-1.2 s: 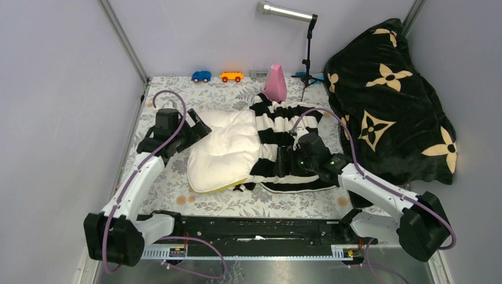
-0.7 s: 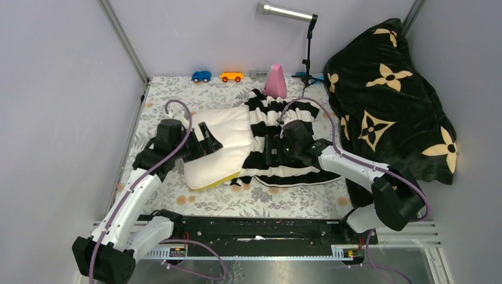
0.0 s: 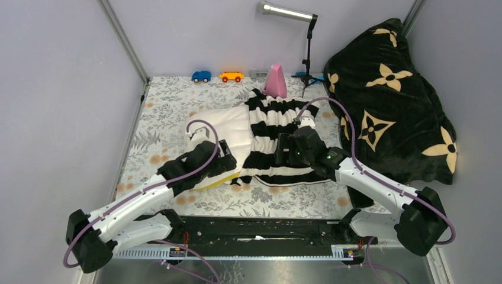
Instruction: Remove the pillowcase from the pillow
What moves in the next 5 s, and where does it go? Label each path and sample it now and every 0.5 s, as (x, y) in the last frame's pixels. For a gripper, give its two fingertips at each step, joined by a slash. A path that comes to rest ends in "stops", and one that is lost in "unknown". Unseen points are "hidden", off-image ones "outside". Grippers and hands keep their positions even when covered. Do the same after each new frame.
white pillow with yellow edge: (240, 144) (240, 144) (240, 143) (240, 141) (239, 134) (236, 139) (233, 156) (229, 160) (224, 159) (217, 157) (189, 149)
black and white striped pillowcase: (285, 141) (285, 141) (285, 141) (285, 141) (288, 140) (297, 143) (301, 150) (299, 153) (298, 153) (295, 154) (289, 156)
robot's left gripper: (213, 167)/(235, 160) (208, 170)/(227, 158) (216, 181)/(230, 164) (219, 178)/(226, 164) (210, 154)/(210, 153) (188, 145)/(188, 145) (175, 149)/(176, 147) (206, 146)/(224, 136) (257, 158)/(278, 167) (262, 164)/(272, 168) (212, 145)/(213, 145)
robot's right gripper: (274, 155)/(295, 155) (250, 159)/(272, 158) (252, 159)/(268, 160) (267, 165)/(268, 165) (287, 156)/(288, 156) (316, 147)/(318, 147) (316, 144)/(336, 151) (289, 153)/(309, 154) (293, 146)/(313, 151) (292, 148)/(311, 155) (295, 147)/(313, 156)

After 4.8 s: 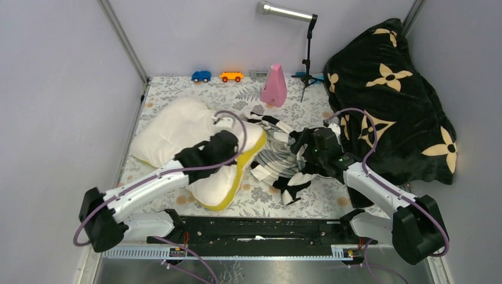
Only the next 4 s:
white pillow with yellow edge: (198, 151) (171, 145) (179, 135) (185, 123) stops
robot's left gripper: (231, 152)/(232, 152) (200, 144)/(201, 143) (218, 127)/(219, 126) (211, 99)/(230, 88) (192, 137)/(213, 130) (169, 134)/(190, 127) (172, 135)/(193, 130) (173, 136)/(194, 132) (175, 133)/(197, 132)
robot's right gripper: (292, 147)/(310, 155) (294, 148)/(313, 157) (286, 157)/(304, 164) (289, 146)/(307, 151) (315, 127)/(335, 136) (328, 134)/(349, 139) (329, 140)/(350, 144) (330, 136)/(351, 140) (330, 135)/(351, 139)

